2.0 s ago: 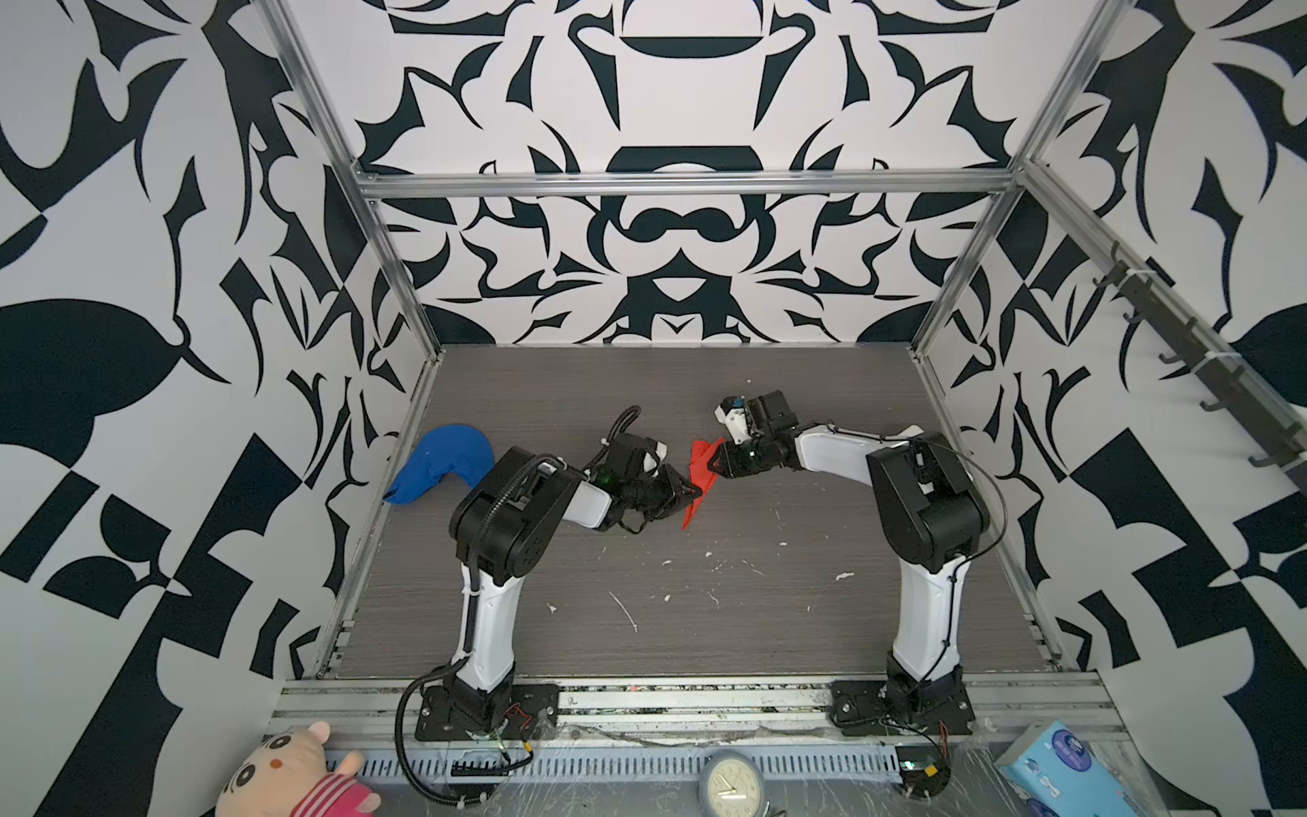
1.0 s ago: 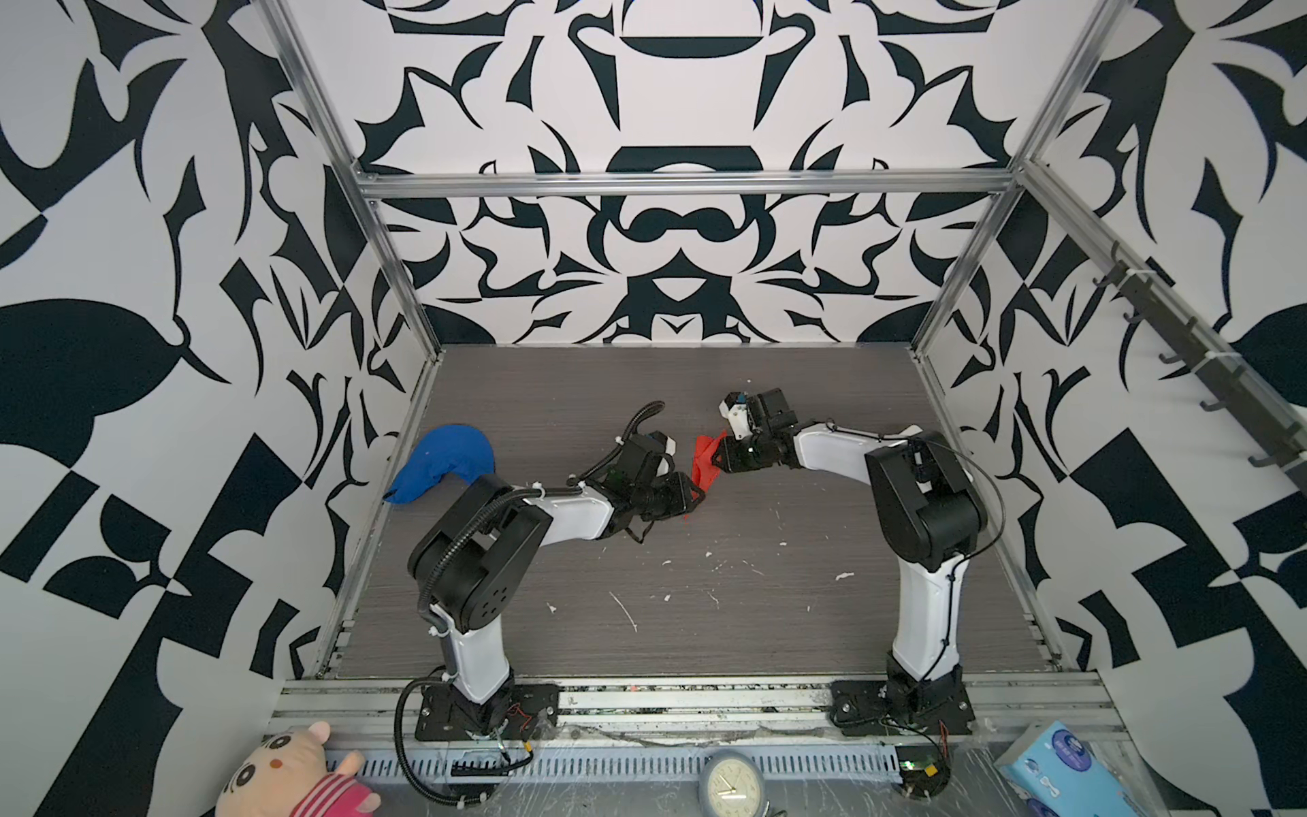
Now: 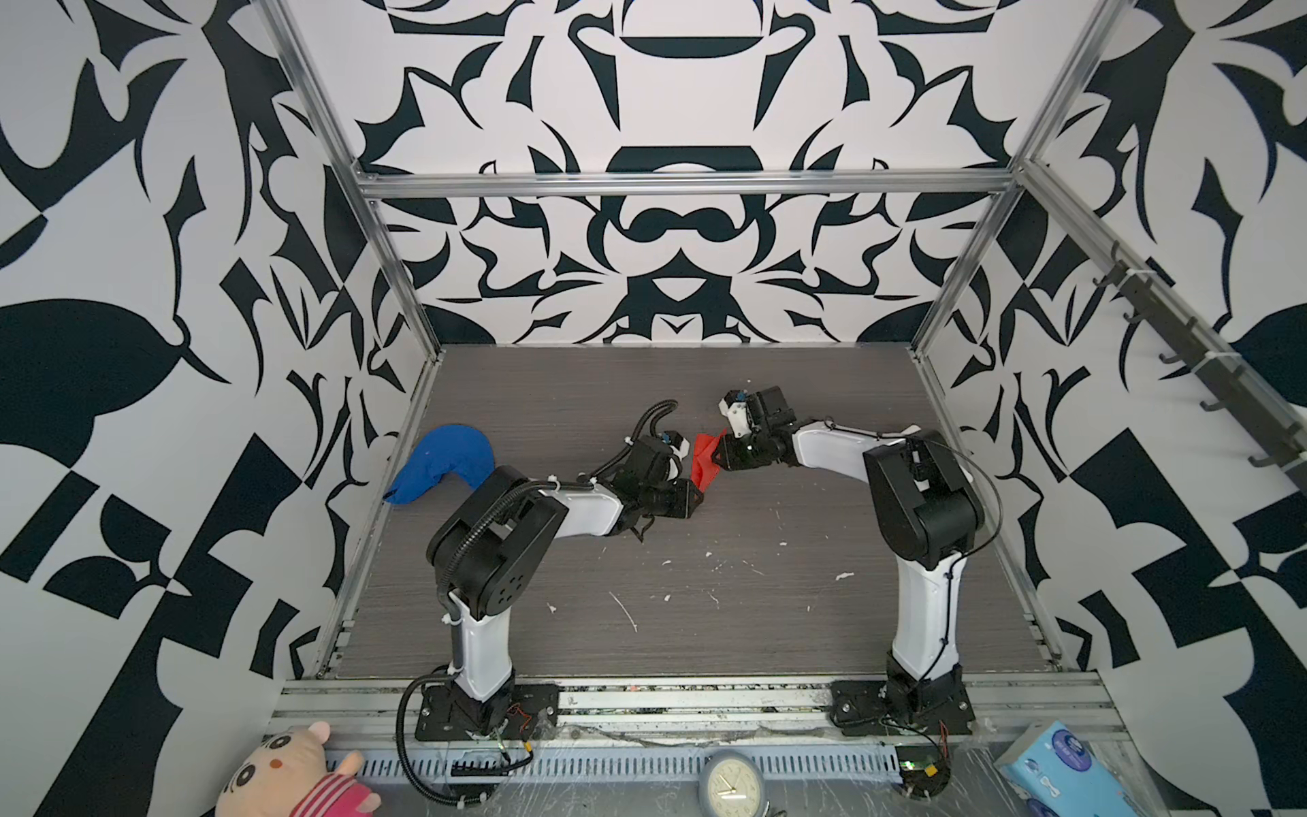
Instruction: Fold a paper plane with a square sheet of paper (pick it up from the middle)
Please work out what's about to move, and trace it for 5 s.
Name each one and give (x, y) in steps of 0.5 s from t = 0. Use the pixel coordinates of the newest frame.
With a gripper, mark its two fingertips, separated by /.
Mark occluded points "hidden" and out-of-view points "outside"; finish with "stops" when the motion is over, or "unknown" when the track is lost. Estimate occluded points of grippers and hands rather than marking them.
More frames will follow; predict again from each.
robot's right gripper: (714, 458)/(723, 457) (713, 457)/(722, 456) (712, 457)/(722, 456) (709, 454)/(723, 454) (724, 463)/(732, 464) (694, 467)/(697, 467) stops

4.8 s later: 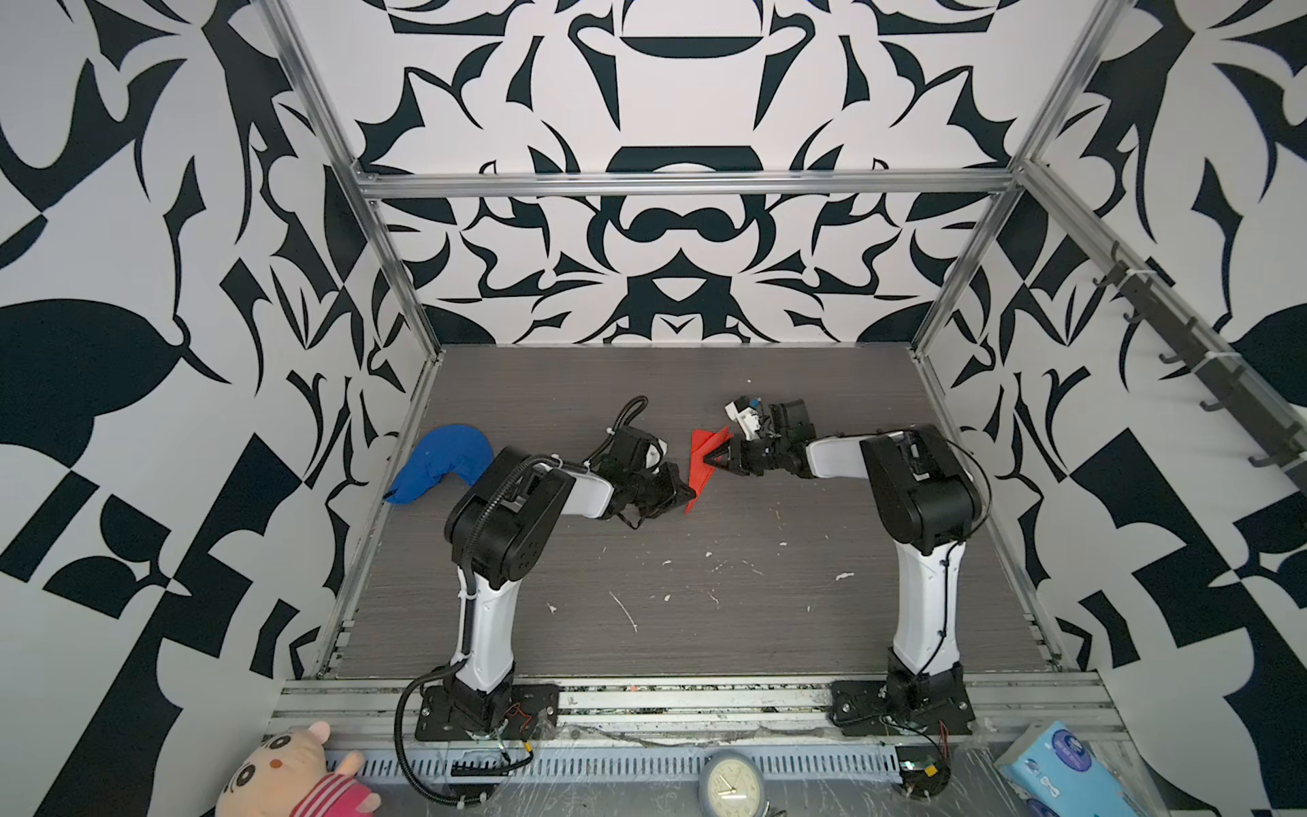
robot's left gripper: (693, 494)/(693, 494) (693, 494)/(693, 494) (682, 491)/(692, 484) (699, 470)/(703, 467) (699, 482)/(701, 481) (695, 492)/(697, 490) (691, 499)/(693, 497) (687, 508)/(689, 506) (684, 515)/(686, 514) (694, 496)/(694, 496) (686, 519)/(686, 519)

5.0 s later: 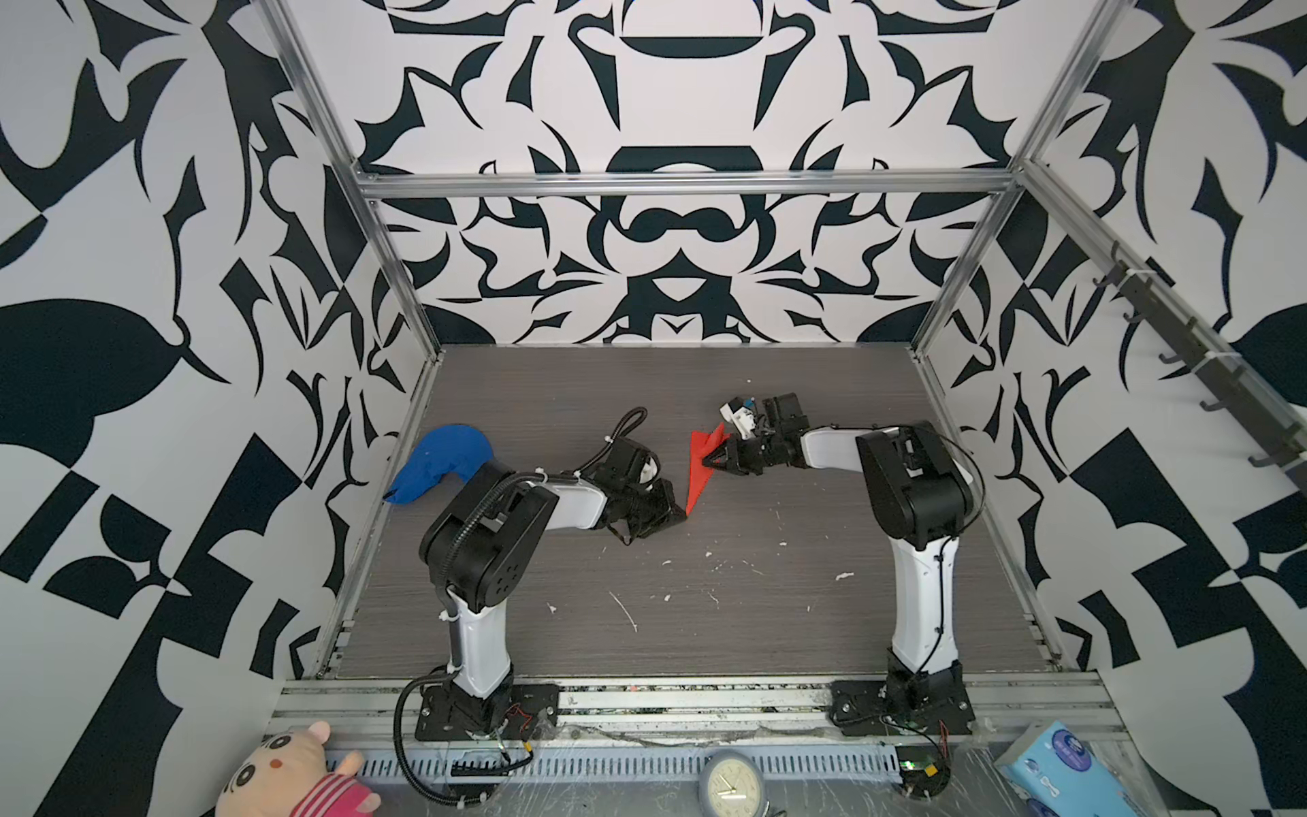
robot's left gripper: (686, 519)/(686, 519) (697, 489)/(697, 489) (697, 492)/(697, 492) (695, 494)/(695, 494) (693, 496)/(693, 496) (693, 497)/(693, 497) (694, 497)/(694, 497) (702, 485)/(703, 485) stops
robot's right gripper: (703, 463)/(705, 464) (703, 463)/(705, 464) (703, 463)/(705, 464) (701, 459)/(703, 460) (695, 485)/(695, 485) (699, 480)/(699, 480) (707, 471)/(707, 471) (707, 471)/(707, 471) (706, 471)/(706, 471) (713, 448)/(713, 448) (719, 442)/(719, 442)

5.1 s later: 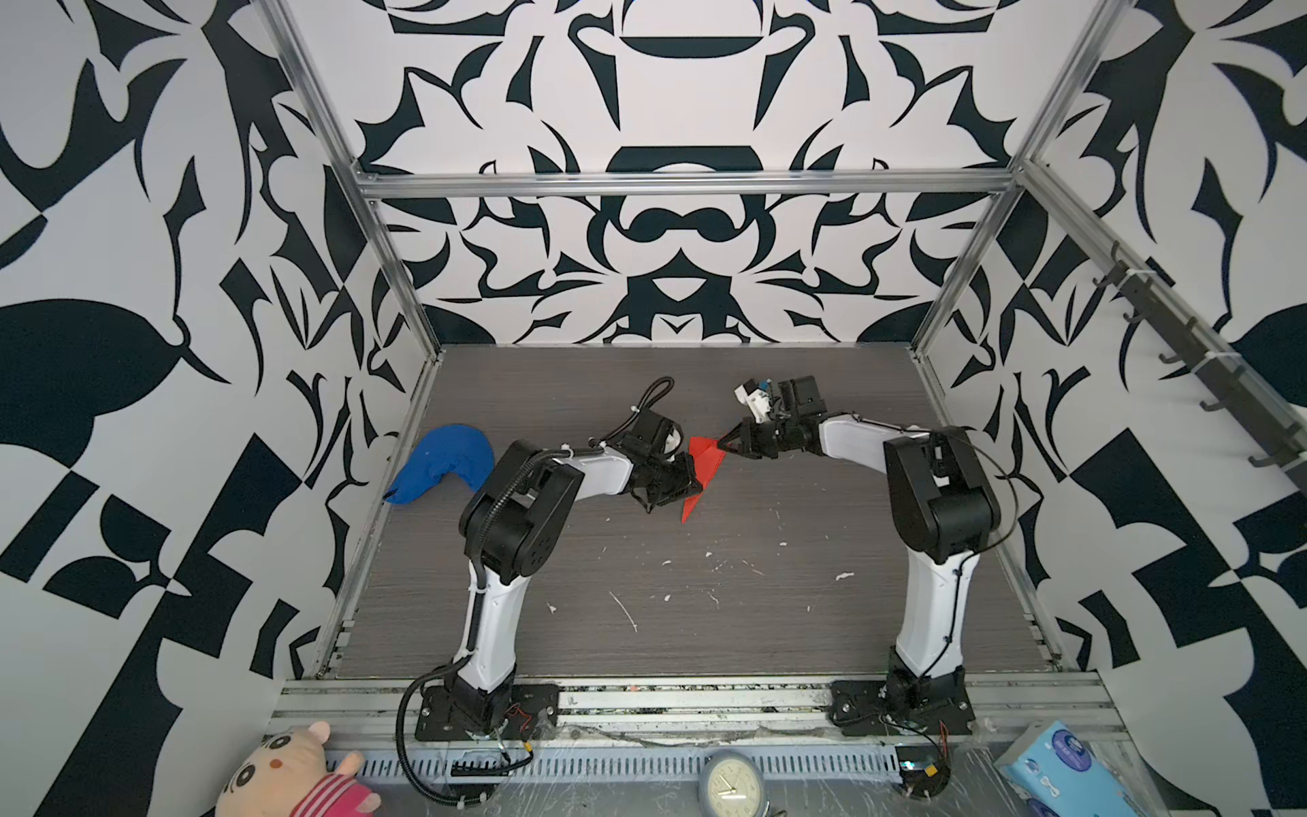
robot's right gripper: (717, 446)/(717, 446) (692, 489)/(692, 489) (709, 480)/(709, 480) (731, 448)/(731, 448) (695, 480)/(695, 480) (710, 483)/(710, 483) (738, 456)/(738, 456) (713, 452)/(713, 452) (724, 466)/(724, 466) (738, 455)/(738, 455) (717, 467)/(717, 467)

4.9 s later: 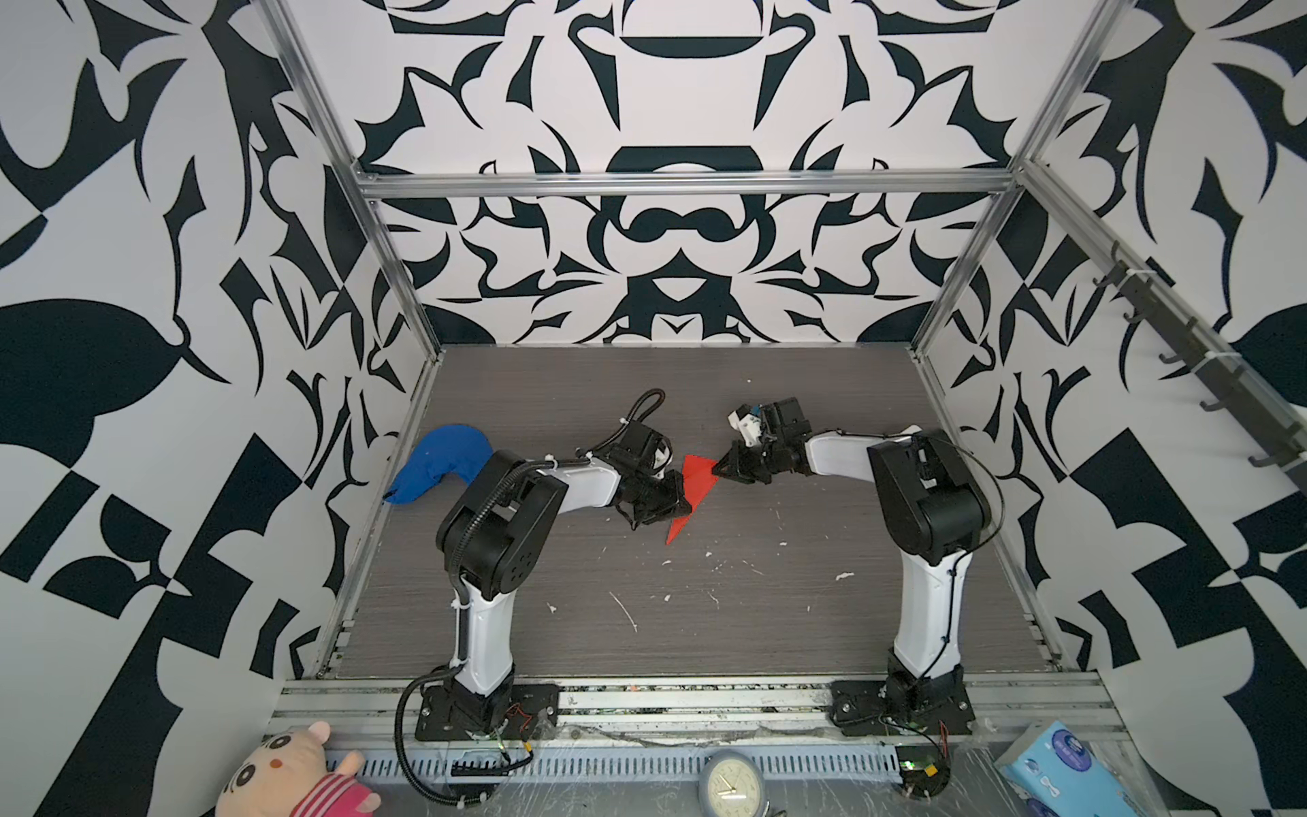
robot's left gripper: (688, 511)/(688, 511) (688, 511)/(688, 511) (689, 510)/(689, 510) (686, 512)/(689, 511) (682, 530)/(682, 530) (670, 552)/(670, 552) (650, 516)/(671, 508) (578, 476)/(622, 457) (530, 497)/(572, 468) (532, 503)/(573, 474) (537, 507)/(578, 478)
robot's right gripper: (715, 471)/(715, 471) (737, 452)/(737, 452) (692, 490)/(692, 490) (700, 494)/(700, 494) (700, 494)/(700, 494) (700, 494)/(700, 494) (700, 480)/(702, 481) (701, 450)/(726, 451) (671, 480)/(700, 473) (686, 477)/(700, 474) (702, 478)/(702, 478)

